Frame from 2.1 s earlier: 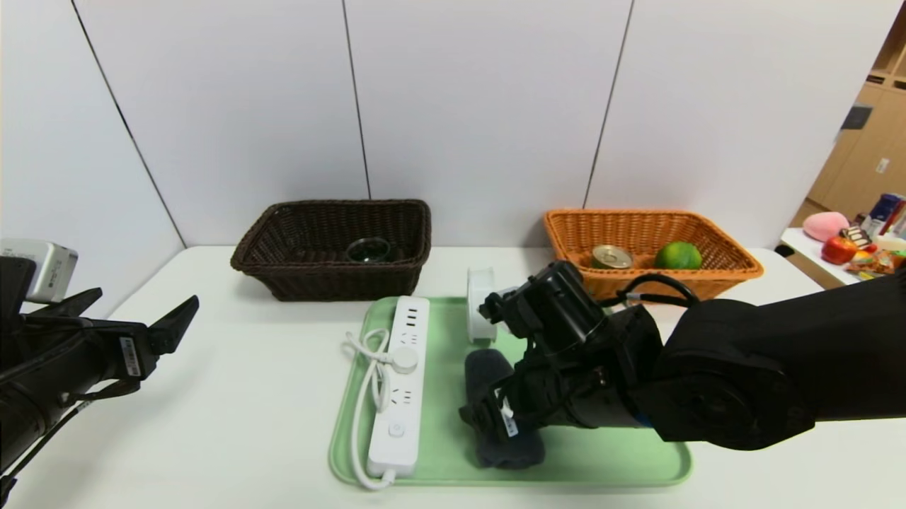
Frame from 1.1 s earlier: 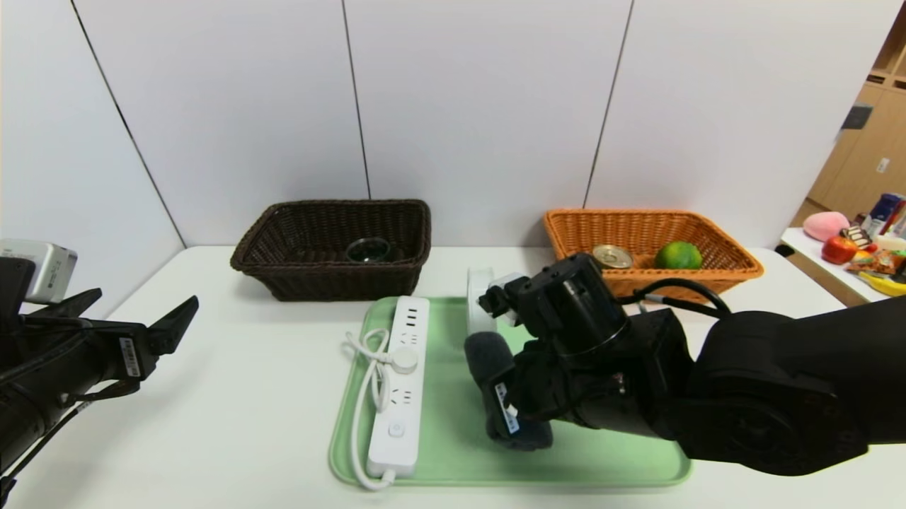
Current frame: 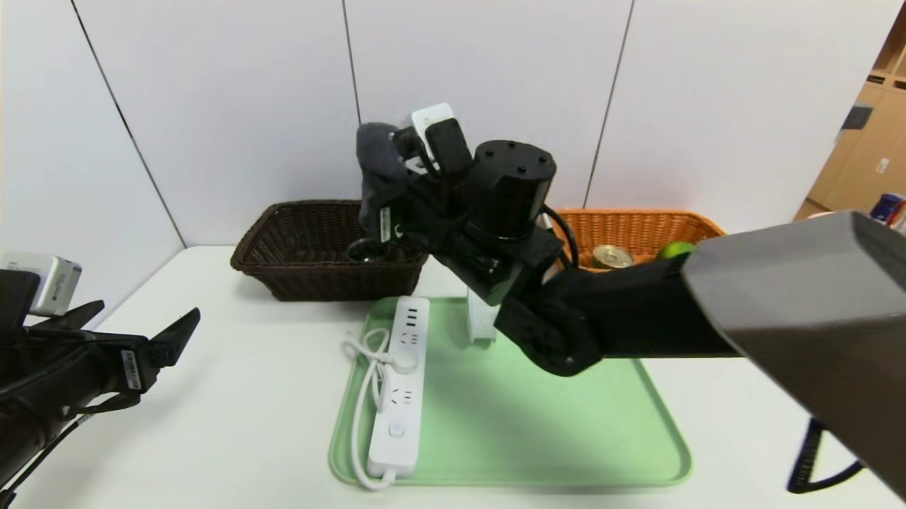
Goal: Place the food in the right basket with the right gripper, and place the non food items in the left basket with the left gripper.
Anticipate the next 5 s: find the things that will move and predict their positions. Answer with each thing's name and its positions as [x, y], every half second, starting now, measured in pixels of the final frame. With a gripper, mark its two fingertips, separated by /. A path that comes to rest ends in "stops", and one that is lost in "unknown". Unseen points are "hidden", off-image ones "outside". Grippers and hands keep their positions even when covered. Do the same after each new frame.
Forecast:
dark gray rolled towel: [385, 178] [385, 188] [403, 212] [401, 211] [386, 220] [371, 234] [372, 235] [372, 235] [372, 235] [372, 235] hidden
robot's left gripper: [107, 313]/[194, 318] [109, 320]/[195, 325] [110, 321]/[196, 326] [111, 321]/[196, 326] [110, 321]/[196, 327] [109, 320]/[195, 325] [107, 313]/[194, 318] [108, 300]/[195, 306] [146, 239]/[229, 250] [279, 126]/[357, 152] [460, 177]/[531, 209]
robot's right gripper: [377, 172]/[386, 168] [381, 172]/[388, 169] [400, 196]/[407, 193] [401, 196]/[408, 193] [384, 195]/[420, 179] [376, 180]/[427, 160] [415, 109]/[478, 92] [552, 96]/[618, 77] [678, 156]/[760, 135] [766, 243]/[863, 230] [796, 266]/[896, 256]

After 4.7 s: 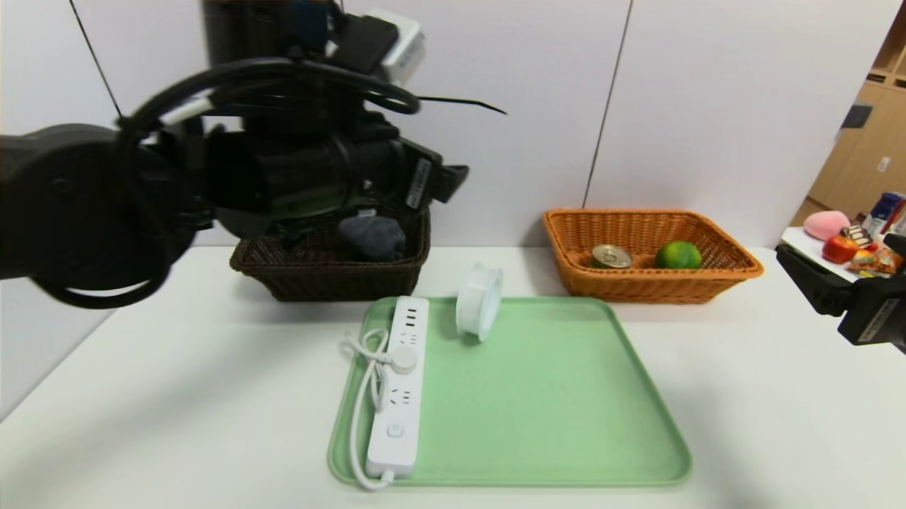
white round container: [480, 303] [480, 303] [480, 303] [480, 303] [480, 303] [483, 303] [484, 300] [484, 294] [467, 230] [416, 194] [347, 196]
robot's left gripper: [380, 136]/[454, 168] [489, 211]/[557, 243] [477, 239]/[535, 268] [462, 254]/[520, 284] [452, 275]/[512, 302] [459, 278]/[518, 305] [475, 284]/[512, 300] [481, 287]/[499, 295] [483, 243]/[504, 250] [375, 108]/[398, 114] [290, 143]/[311, 147]
robot's right gripper: [787, 256]/[886, 246] [798, 270]/[899, 261] [805, 273]/outside [804, 274]/[905, 264] [800, 281]/[899, 270] [798, 283]/[897, 273] [795, 284]/[893, 273] [793, 286]/[890, 274] [790, 288]/[886, 276] [787, 285]/[880, 270] [799, 285]/[895, 269]

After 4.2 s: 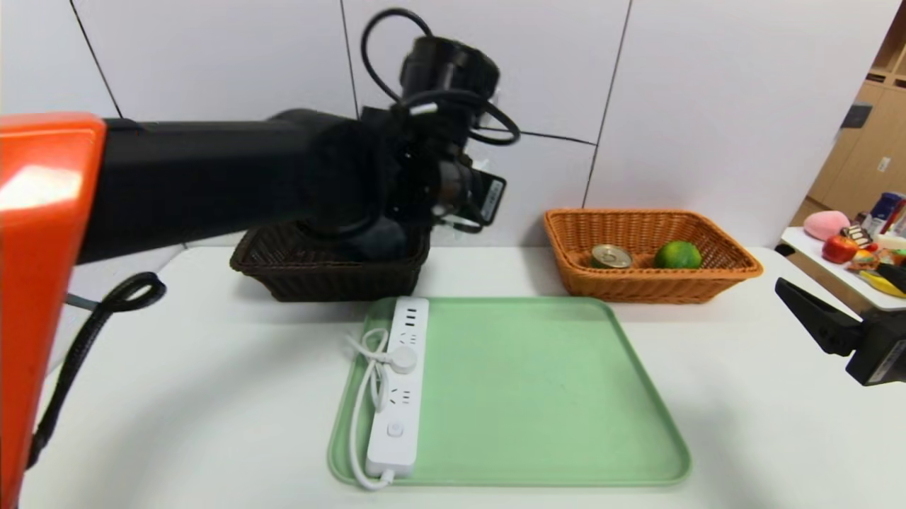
white round container: [457, 194] [388, 195] [319, 196] [291, 211] [290, 235] [292, 241] [292, 239] [292, 239] hidden hidden hidden
robot's left gripper: [460, 190]/[482, 198] [330, 106]/[352, 110] [280, 169]/[301, 173] [293, 203]/[311, 205] [292, 214]/[312, 217] [277, 208]/[319, 213] [247, 151]/[306, 158] [252, 228]/[321, 243] [299, 257]/[330, 332] [317, 306]/[317, 392] [331, 310]/[329, 393]
robot's right gripper: [787, 290]/[882, 277] [792, 283]/[886, 268] [801, 286]/[897, 270] [805, 289]/[901, 273] [806, 288]/[902, 272] [806, 288]/[903, 272] [804, 290]/[901, 274] [805, 293]/[901, 276] [812, 302]/outside [817, 297]/outside [816, 294]/outside

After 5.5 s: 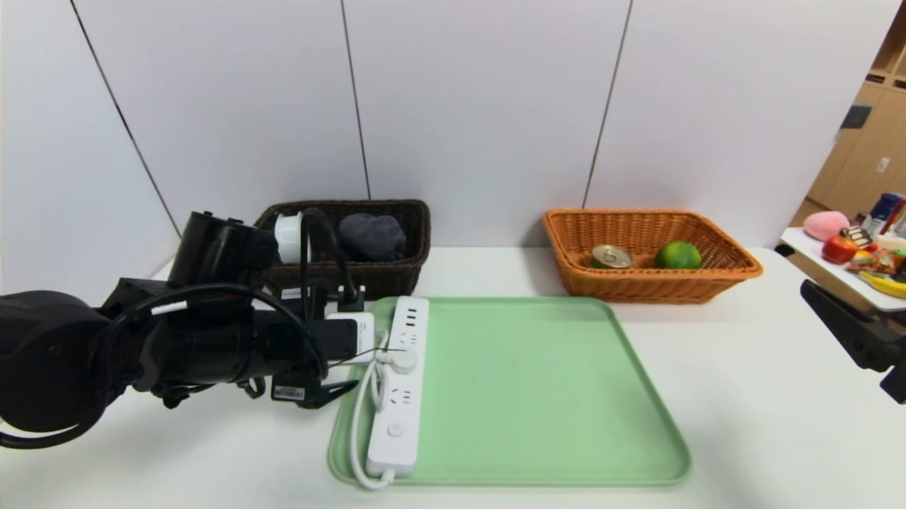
white power strip with cord: [395, 387] [397, 388] [399, 388] [404, 389] [413, 384] [423, 364] [433, 344] [481, 300] [410, 165] [357, 170] [341, 201]
robot's left gripper: [353, 303]/[351, 382] [363, 308]/[361, 384] [372, 311]/[370, 384] [386, 325]/[384, 398] [388, 338]/[387, 380] [391, 352]/[391, 355] [401, 322]/[401, 324] [433, 278]/[433, 281] [391, 179]/[393, 181] [315, 193]/[317, 194] [321, 222]/[324, 222]
robot's right gripper: [813, 293]/outside [813, 283]/outside [805, 285]/[900, 267] [802, 284]/[896, 266] [804, 278]/[899, 260] [805, 276]/[900, 258] [804, 279]/[899, 261] [801, 282]/[896, 263] stops

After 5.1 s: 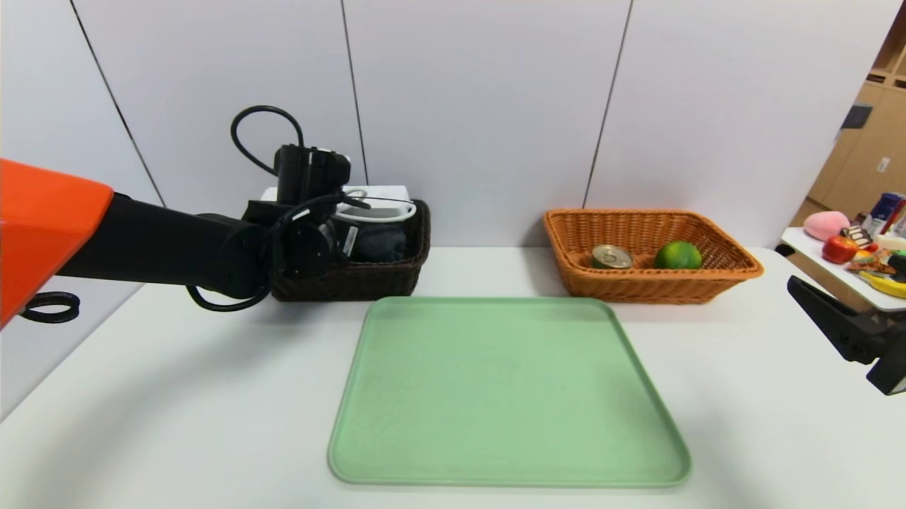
white power strip with cord: [340, 205] [340, 206] [339, 210] [339, 220] [338, 227] stops
robot's left gripper: [321, 224]/[323, 224] [322, 228]/[324, 228] [320, 227]/[322, 227] [302, 220]/[328, 227] [276, 191]/[330, 204] [161, 155]/[248, 165] outside/[80, 242] outside outside outside outside
robot's right gripper: [799, 288]/[894, 269] [795, 287]/[889, 268] [793, 288]/[886, 270] [792, 289]/[885, 271] [795, 286]/[888, 268] [815, 295]/outside [896, 357]/outside outside outside outside outside

